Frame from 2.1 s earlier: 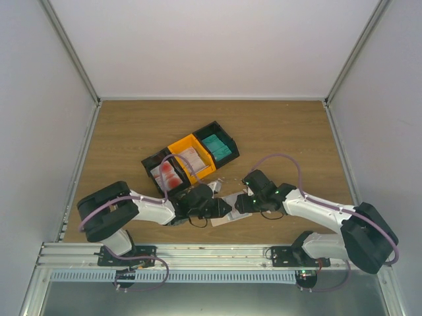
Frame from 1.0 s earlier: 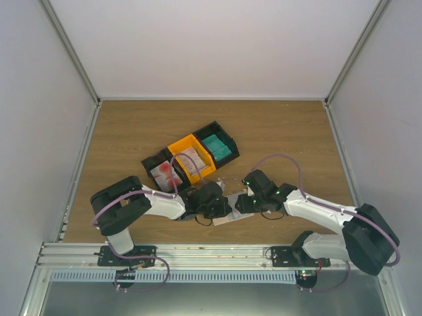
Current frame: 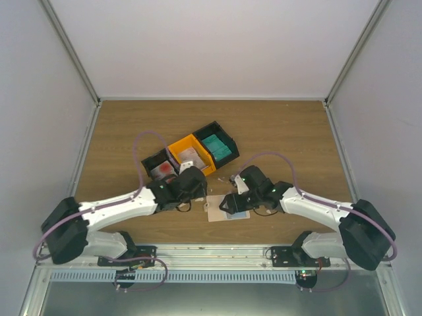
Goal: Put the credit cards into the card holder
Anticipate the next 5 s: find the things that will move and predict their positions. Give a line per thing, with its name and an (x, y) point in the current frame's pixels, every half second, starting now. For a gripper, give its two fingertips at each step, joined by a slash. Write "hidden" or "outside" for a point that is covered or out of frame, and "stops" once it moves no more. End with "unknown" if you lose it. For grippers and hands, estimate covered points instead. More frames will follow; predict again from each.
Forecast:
robot's left gripper: (196, 185)/(206, 183) (180, 170)/(197, 167) (196, 162)/(212, 164) (197, 166)/(213, 172) (200, 169)/(211, 173) (202, 170)/(209, 172) (203, 170)/(206, 171) (202, 166)/(205, 168) (195, 167)/(210, 173) (199, 170)/(208, 174) (202, 170)/(206, 172)
robot's right gripper: (220, 207)/(231, 205) (214, 201)/(225, 197) (228, 181)/(242, 180) stops

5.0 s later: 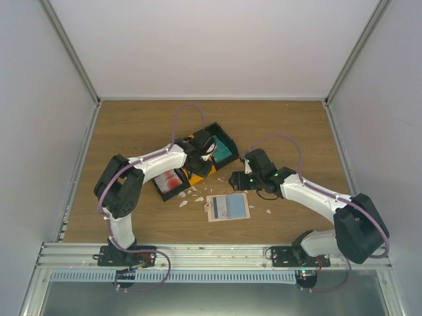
white credit card with pink blossoms: hidden (196, 168) (202, 154) (210, 145) (216, 143) (217, 145) (217, 146) (217, 147) (217, 148) (222, 148) (228, 148)
white credit card with pink blossoms: hidden hidden hidden hidden hidden hidden hidden hidden (216, 148) (209, 143) (201, 138)
robot's left gripper: (202, 170)/(206, 172) (201, 164)/(202, 164) (200, 148)/(201, 148) (211, 141)/(212, 141) (209, 141)/(212, 140) (202, 143)/(206, 144) (202, 143)/(206, 144) (204, 145)/(207, 146) (207, 148)/(209, 149) (211, 152)/(212, 152) (196, 141)/(197, 141)
robot's right gripper: (230, 181)/(244, 180) (227, 178)/(241, 177) (215, 158)/(227, 158) (216, 151)/(219, 148) (218, 147)/(218, 147) (221, 149)/(221, 149) (220, 150)/(220, 150) (220, 151)/(220, 151) (221, 152)/(221, 152) (221, 152)/(221, 152) (230, 152)/(230, 152)

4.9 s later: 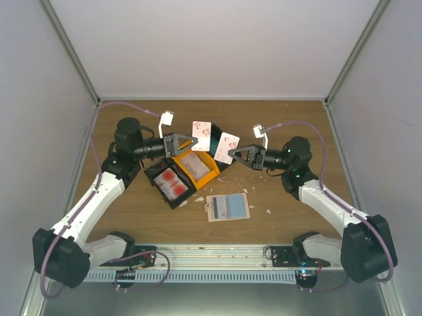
white credit card with pink blossoms: (227, 148) (235, 163) (237, 194) (231, 205) (230, 206) (228, 207) (227, 206) (230, 205) (228, 209) stops
white credit card with pink blossoms: (201, 136) (207, 166) (209, 203) (201, 209) stops
robot's left gripper: (197, 141)/(197, 141) (210, 179)/(210, 179) (209, 204)/(209, 204) (199, 212)/(199, 212) stops
robot's right gripper: (229, 152)/(229, 152) (242, 163)/(242, 163) (241, 196)/(241, 196) (232, 207)/(232, 207) stops

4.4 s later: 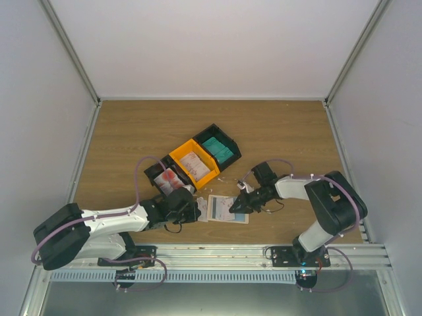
robot's left gripper: (199, 213)/(200, 213) (200, 213)/(200, 213) (200, 213)/(200, 213) (200, 213)/(200, 213) (200, 213)/(201, 213) (201, 214)/(201, 214) (202, 214)/(203, 214) (202, 214)/(203, 214) (203, 214)/(203, 214) (208, 215)/(208, 215) (208, 216)/(208, 216)
robot's right gripper: (231, 211)/(231, 211) (232, 208)/(232, 208) (229, 209)/(229, 209) (229, 210)/(229, 210) (225, 210)/(226, 211) (223, 210)/(231, 211) (222, 210)/(231, 209) (224, 205)/(236, 206) (228, 205)/(240, 205) (221, 208)/(232, 207) (216, 208)/(226, 207)

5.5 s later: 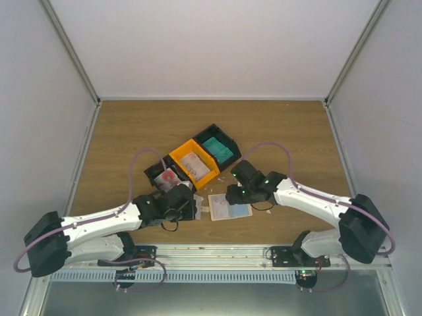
white credit card with pink blossoms: (220, 207) (220, 207) (220, 207) (220, 207) (217, 207) (212, 206) stops
white credit card with pink blossoms: (197, 208) (199, 192) (215, 194) (218, 197) (215, 196) (212, 203) (215, 205) (217, 205) stops
robot's left gripper: (195, 210)/(196, 210) (197, 193)/(198, 193) (215, 197)/(215, 197) (216, 200)/(216, 200) (213, 198)/(213, 198) (210, 205)/(210, 205) (213, 207)/(214, 207) (215, 208)/(215, 208) stops
robot's right gripper: (227, 197)/(239, 196) (243, 195)/(257, 195) (238, 204)/(252, 204) (243, 206)/(256, 206) (237, 209)/(248, 208) (235, 210)/(244, 210) (239, 209)/(248, 208) stops

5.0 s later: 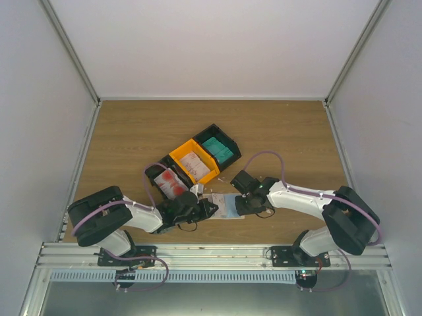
beige card holder with blue pockets: (224, 206) (224, 206) (223, 206) (221, 206) (217, 208) stops
robot's left gripper: (217, 207)/(218, 207) (219, 209)/(219, 209) (221, 209)/(221, 208) (216, 212)/(223, 210) (212, 216)/(228, 213) (200, 220)/(219, 218) (202, 205)/(216, 202) (205, 206)/(216, 204) (210, 206)/(220, 205) (217, 208)/(226, 207) (213, 205)/(228, 205)
robot's right gripper: (239, 210)/(248, 209) (238, 210)/(247, 209) (238, 210)/(247, 209) (237, 205)/(247, 204) (235, 198)/(248, 198) (238, 201)/(249, 201) (234, 208)/(244, 207) (230, 212)/(239, 212) (229, 210)/(237, 209) (229, 209)/(238, 208) (238, 201)/(249, 201)

